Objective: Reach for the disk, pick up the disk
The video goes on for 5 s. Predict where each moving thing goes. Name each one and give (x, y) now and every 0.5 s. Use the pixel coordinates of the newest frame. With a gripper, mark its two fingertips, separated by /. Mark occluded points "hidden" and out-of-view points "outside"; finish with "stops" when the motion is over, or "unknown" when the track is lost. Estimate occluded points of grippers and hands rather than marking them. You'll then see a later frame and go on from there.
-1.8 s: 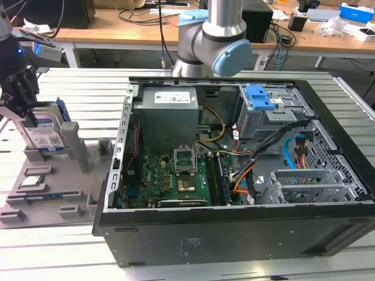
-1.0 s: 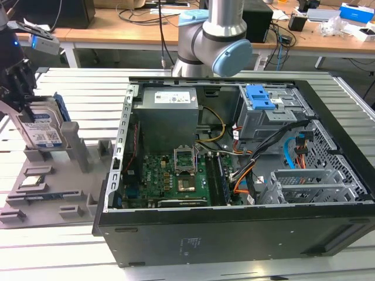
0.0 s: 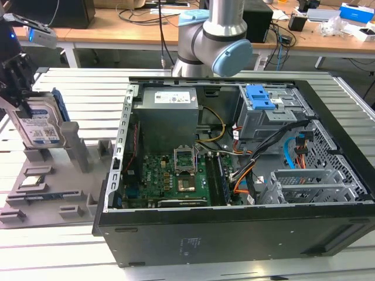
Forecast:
hard disk in blue caddy: (39, 121) (37, 118) (35, 116) (34, 114) (33, 112) (31, 109) (30, 106) (28, 103) (27, 101) (26, 98) (25, 96)
black two-finger gripper: (25, 118)/(28, 111) (23, 115)/(26, 107) (21, 111)/(25, 104) (20, 109)/(23, 102) (18, 107)/(22, 100) (17, 104)/(21, 97) (15, 101)/(19, 94) (13, 98)/(18, 91) (12, 95)/(16, 88) (11, 92)/(15, 85) (9, 90)/(13, 83)

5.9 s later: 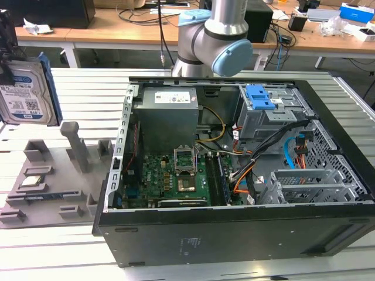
hard disk in blue caddy: (23, 92) (20, 85) (17, 80) (14, 74) (11, 70) (9, 65) (7, 59) (5, 54) (3, 48) (2, 42) (1, 36)
black two-finger gripper: (7, 85)/(11, 78) (3, 78)/(7, 72) (1, 74)/(5, 67) outside outside outside outside outside outside outside outside

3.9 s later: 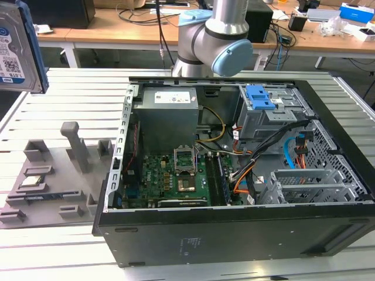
hard disk in blue caddy: (3, 49) (2, 43) (2, 37) (1, 31) (0, 25) (0, 21) (0, 18) (0, 15) (0, 12) (9, 12) (22, 13)

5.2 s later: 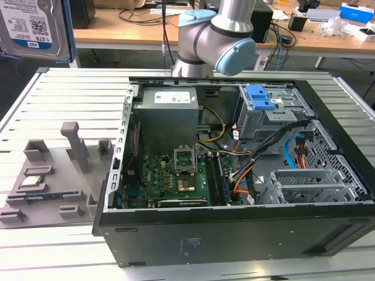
hard disk in blue caddy: (27, 13) (41, 13) (52, 13) (63, 14) (75, 14) (89, 15) (104, 15) (118, 15) (132, 16) (145, 17) (156, 18)

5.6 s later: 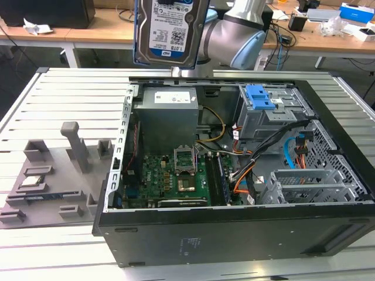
hard disk in blue caddy: (170, 19) (179, 20) (189, 21) (198, 23) (208, 24) (214, 24) (215, 24) (216, 26) (216, 28) (217, 30) (218, 33)
black two-finger gripper: (166, 4)/(166, 0) (176, 6)/(176, 1) (186, 7)/(185, 1) (195, 8)/(195, 2) (206, 9)/(204, 2) (212, 9)/(210, 2) (213, 9)/(211, 2) (214, 11)/(212, 4) (215, 13)/(213, 6) (215, 15)/(214, 7) (217, 18)/(215, 10)

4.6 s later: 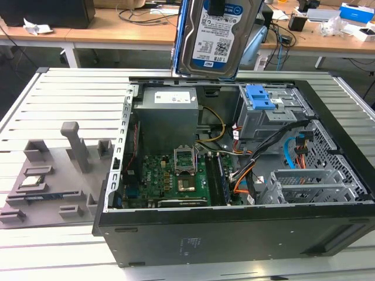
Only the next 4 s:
hard disk in blue caddy: (217, 30) (219, 33) (220, 37) (221, 39) (222, 42) (224, 45) (225, 49) (226, 52) (227, 54)
black two-finger gripper: (216, 16)/(214, 8) (217, 19)/(215, 10) (218, 22)/(216, 13) (219, 25)/(217, 15) (220, 28)/(218, 18) (222, 31)/(219, 21) (223, 35)/(221, 25) (225, 38)/(222, 28) (226, 40)/(223, 29)

